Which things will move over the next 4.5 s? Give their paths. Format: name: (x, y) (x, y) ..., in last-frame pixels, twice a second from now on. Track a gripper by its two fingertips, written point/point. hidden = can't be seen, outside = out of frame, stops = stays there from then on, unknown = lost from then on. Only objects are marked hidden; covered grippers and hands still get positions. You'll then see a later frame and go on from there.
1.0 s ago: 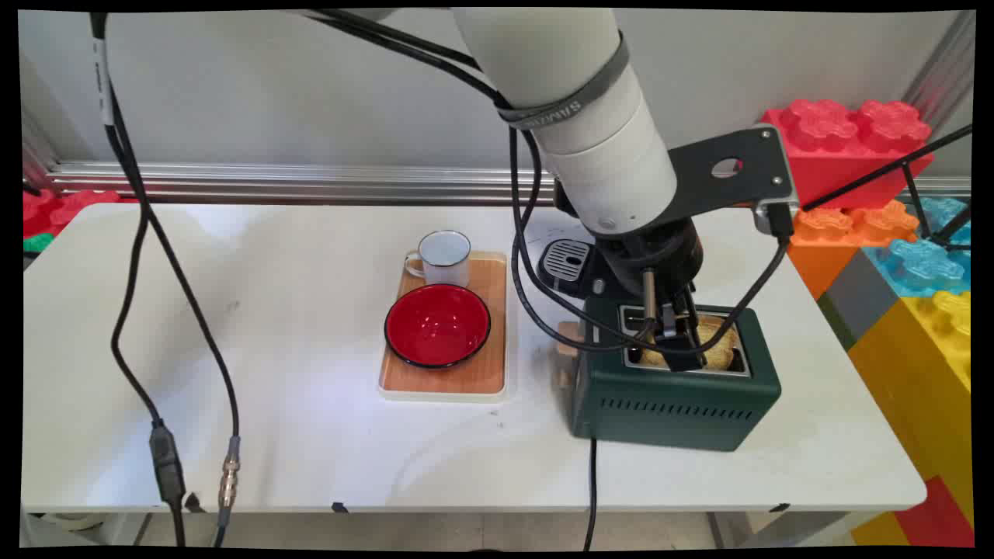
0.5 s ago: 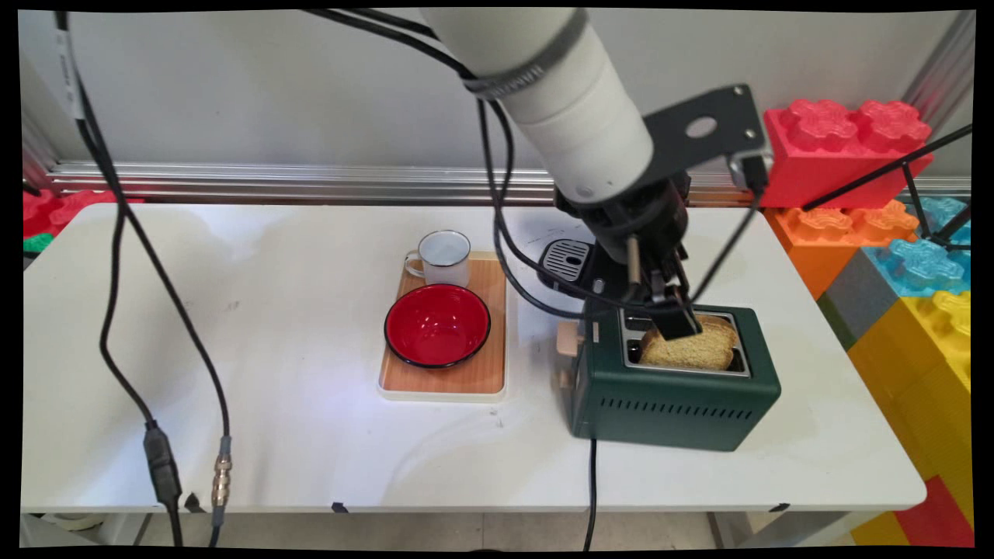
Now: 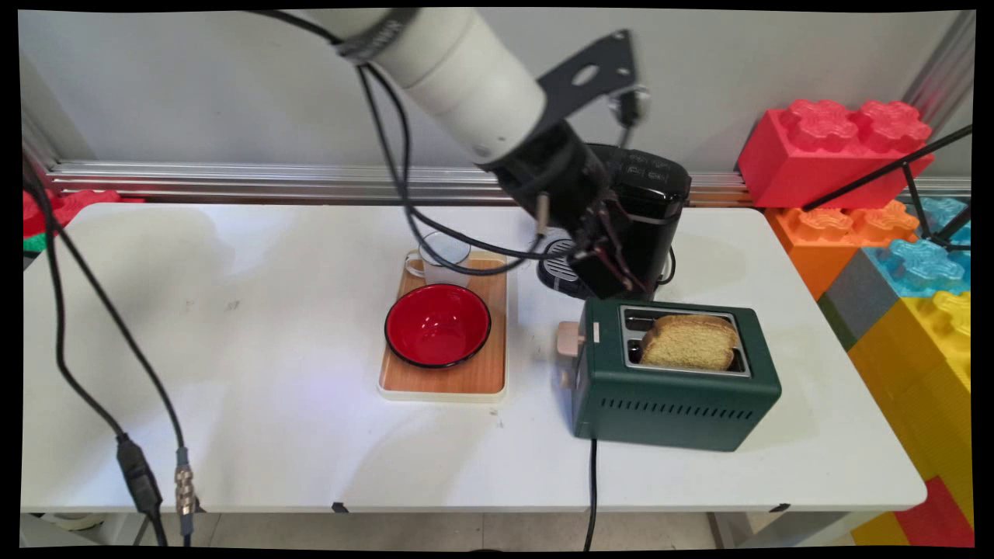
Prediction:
black robot gripper: (620, 297)/(638, 286) (573, 301)/(602, 294) (562, 314)/(595, 309) (590, 301)/(599, 290) (589, 302)/(595, 295) (584, 310)/(589, 304) (579, 319)/(583, 313) (573, 329)/(577, 323) (572, 337)/(576, 330) (567, 344)/(572, 338)

